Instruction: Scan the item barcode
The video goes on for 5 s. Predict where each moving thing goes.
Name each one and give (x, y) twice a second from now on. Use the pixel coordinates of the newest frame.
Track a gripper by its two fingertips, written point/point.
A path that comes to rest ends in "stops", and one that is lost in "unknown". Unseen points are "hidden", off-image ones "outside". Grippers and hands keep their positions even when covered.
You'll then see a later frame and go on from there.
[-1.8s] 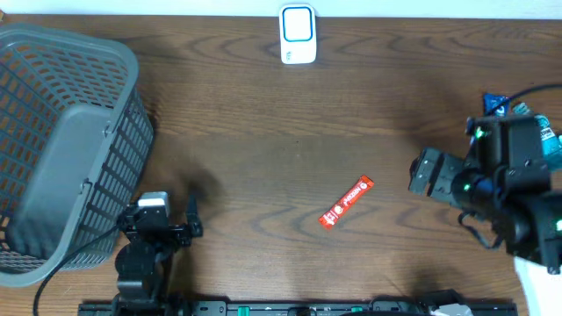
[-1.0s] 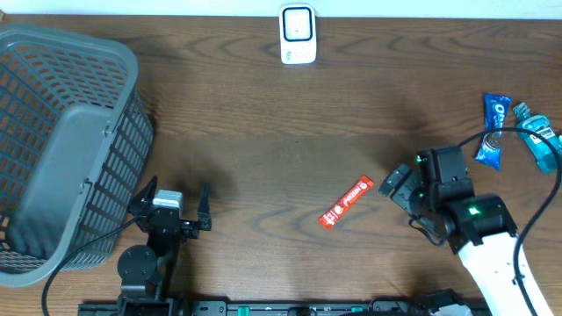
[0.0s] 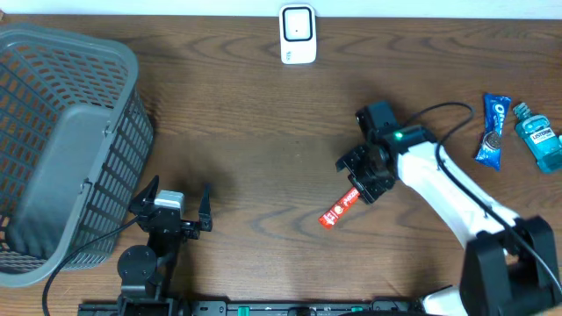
red Nescafe sachet: (346, 202) (344, 199) (329, 179) (299, 149) (276, 147) (270, 149) (257, 138) (261, 136) (281, 120) (320, 78) (343, 87)
robot's right gripper: (340, 172)/(356, 194) (339, 192)/(349, 206) (333, 179)/(333, 179) (320, 128)/(320, 128) (274, 155)/(274, 155) (267, 153)/(267, 153) (254, 143)/(254, 143) (257, 127)/(257, 127) (272, 123)/(272, 123) (314, 81)/(314, 81) (315, 41)/(315, 41)

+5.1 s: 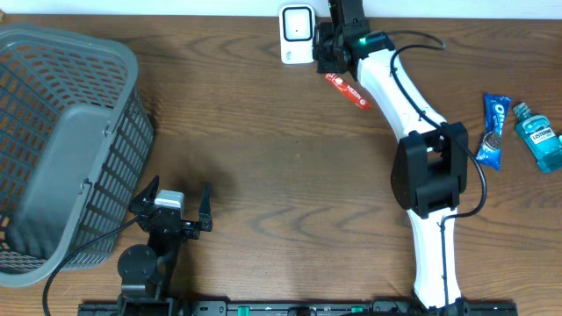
red Nescafe sachet: (348, 90) (348, 90) (348, 90) (348, 90) (347, 90) (333, 114) (317, 146) (302, 156) (297, 159) stops
robot's right gripper: (314, 45)/(314, 48) (314, 77)/(342, 92) (330, 85)/(358, 72) (337, 99)/(359, 85) (343, 103)/(358, 92) (340, 116)/(340, 116) (319, 138)/(319, 138) (305, 126)/(316, 132) (272, 165)/(303, 149) (278, 182)/(309, 161) (292, 168)/(295, 166)

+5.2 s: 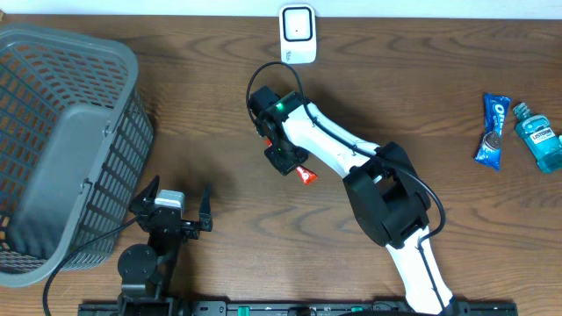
red Nescafe sachet: (290, 160) (288, 171) (281, 141) (278, 138) (267, 142) (254, 147) (261, 128) (272, 110) (282, 95) (286, 57) (283, 42)
robot's right gripper: (294, 167)/(294, 167) (289, 189)/(289, 189) (279, 146)/(279, 146) (277, 142)/(277, 142) (259, 150)/(259, 150) (252, 154)/(252, 154) (262, 132)/(262, 132) (270, 117)/(270, 117) (277, 98)/(277, 98) (281, 52)/(281, 52) (282, 28)/(282, 28)

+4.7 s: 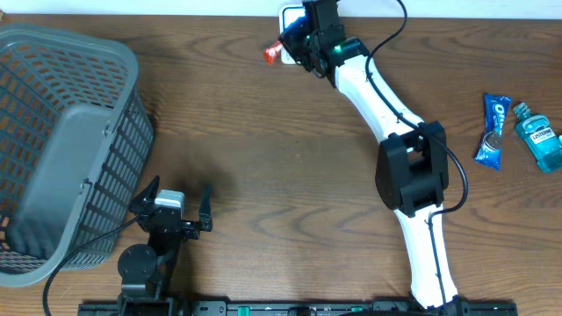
red Nescafe sachet: (288, 39) (279, 44) (291, 45) (365, 69) (452, 112) (474, 127) stops
blue Oreo pack: (493, 131) (493, 131) (493, 131) (493, 131) hidden (520, 145) stops
robot's right gripper: (284, 38)/(284, 38) (273, 47)/(273, 47) (275, 50)/(275, 50) (361, 79)/(361, 79) (453, 115)/(453, 115) (513, 141)/(531, 154) (523, 68)/(548, 91) outside outside outside outside

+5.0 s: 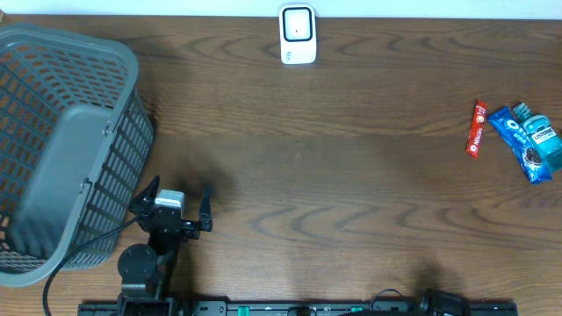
robot's left gripper: (159, 177)/(206, 185) (159, 177)/(206, 185) (159, 177)/(206, 185) (159, 177)/(206, 185) (159, 177)/(206, 185) (159, 177)/(206, 185) (156, 177)/(203, 184) (146, 179)/(194, 181) stops
robot's right gripper: outside (481, 189)/outside (432, 179)/(505, 161) (419, 171)/(476, 165) (416, 179)/(467, 178) stops

